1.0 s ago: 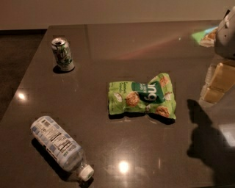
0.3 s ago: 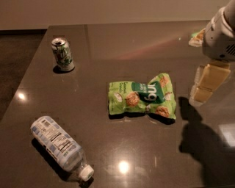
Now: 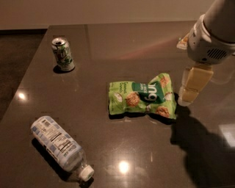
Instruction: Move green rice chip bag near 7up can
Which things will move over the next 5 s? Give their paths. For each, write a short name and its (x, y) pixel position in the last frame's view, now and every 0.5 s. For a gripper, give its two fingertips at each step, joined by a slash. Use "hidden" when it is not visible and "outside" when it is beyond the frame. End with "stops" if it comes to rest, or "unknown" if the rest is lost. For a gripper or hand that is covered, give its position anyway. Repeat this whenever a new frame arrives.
green rice chip bag: (143, 97) (143, 97) (143, 97) (143, 97) (143, 96) (140, 93) (131, 85) (121, 79) (108, 76) (102, 72) (99, 69)
robot gripper with tan fingers: (183, 104)/(178, 46) (168, 104)/(164, 51) (158, 105)/(154, 56) (154, 109)/(149, 65) (151, 107)/(148, 81) (146, 100)/(145, 90) (135, 89)/(135, 82) (124, 81)/(124, 75) (111, 77)/(111, 72) (104, 74)/(105, 68) (101, 71)/(102, 65)

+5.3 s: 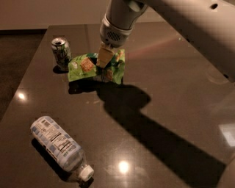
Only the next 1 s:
green rice chip bag: (98, 67) (97, 68) (104, 76)
robot gripper with tan fingers: (99, 69)/(100, 64) (96, 70)/(97, 58) (95, 75)/(97, 46)

